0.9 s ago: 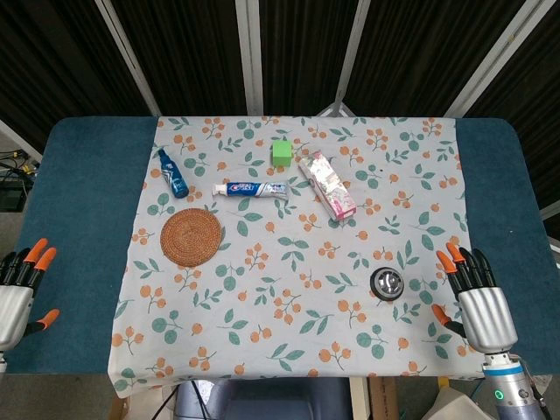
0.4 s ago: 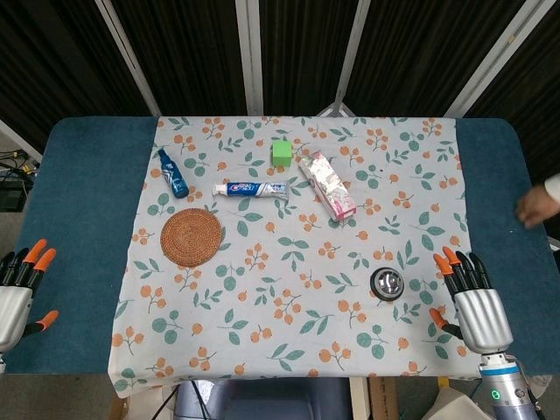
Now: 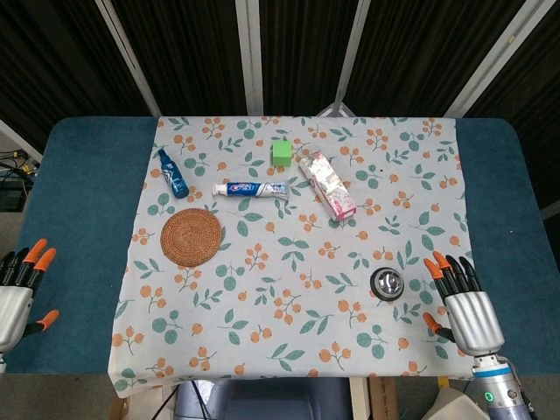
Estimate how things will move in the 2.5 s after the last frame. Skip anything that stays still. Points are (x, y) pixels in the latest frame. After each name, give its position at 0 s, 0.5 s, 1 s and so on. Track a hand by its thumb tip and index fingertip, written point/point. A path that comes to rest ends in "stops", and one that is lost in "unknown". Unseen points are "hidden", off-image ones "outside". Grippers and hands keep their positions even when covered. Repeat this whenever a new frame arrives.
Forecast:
right robot hand: (425, 315)/(425, 260) (420, 308)/(416, 263) (409, 305)/(396, 267) (405, 309)/(391, 275) (406, 317)/(390, 281) (418, 304)/(410, 260)

